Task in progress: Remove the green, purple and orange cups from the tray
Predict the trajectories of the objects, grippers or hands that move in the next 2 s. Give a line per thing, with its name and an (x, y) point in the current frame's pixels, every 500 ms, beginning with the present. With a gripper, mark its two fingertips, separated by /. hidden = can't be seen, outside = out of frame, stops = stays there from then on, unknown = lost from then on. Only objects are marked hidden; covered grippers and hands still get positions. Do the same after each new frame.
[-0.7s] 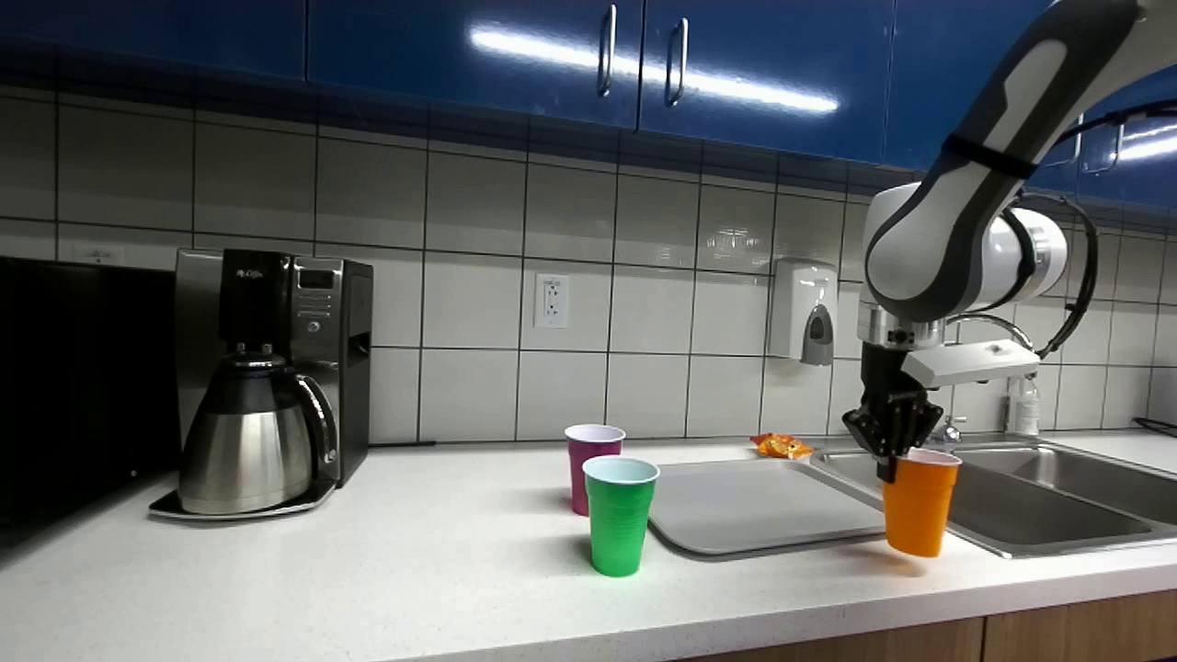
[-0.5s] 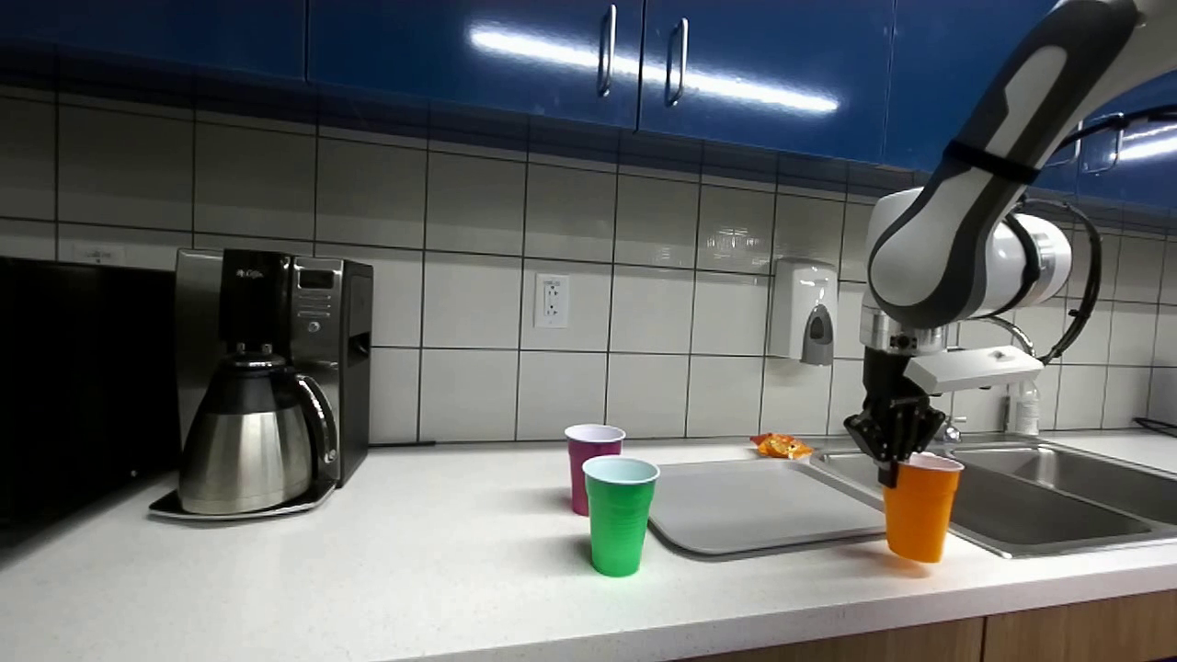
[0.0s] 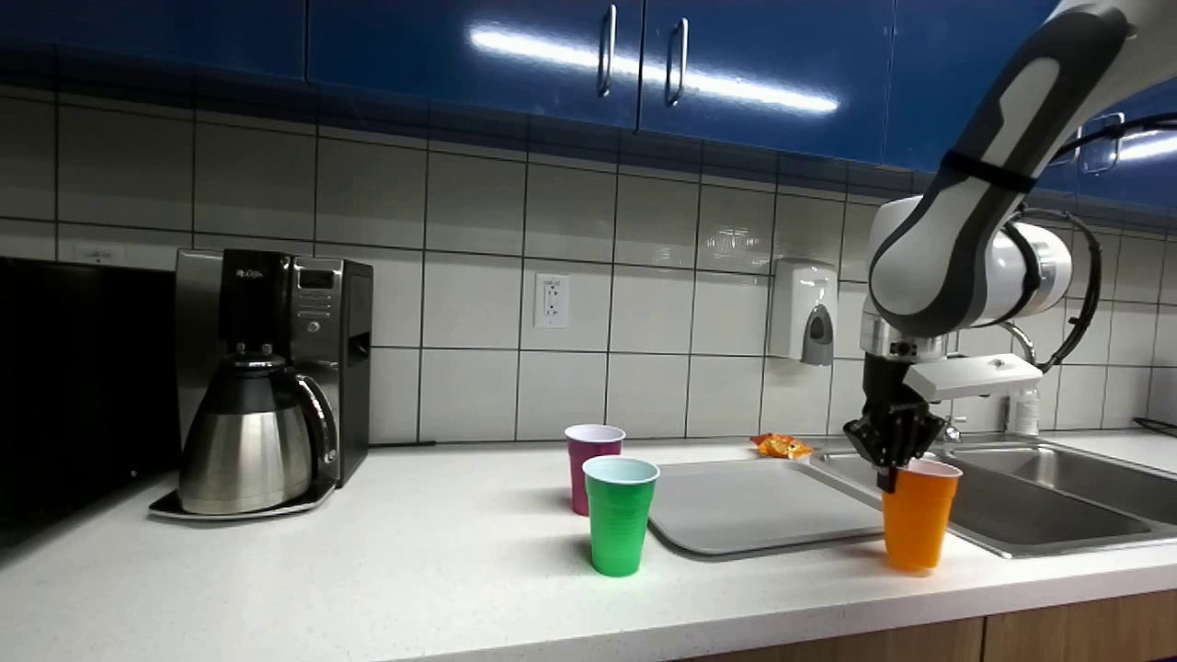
gripper: (889, 488)/(886, 488) (901, 487)/(873, 495) (913, 476)/(860, 489) (909, 458)/(855, 469) (901, 430)/(847, 440)

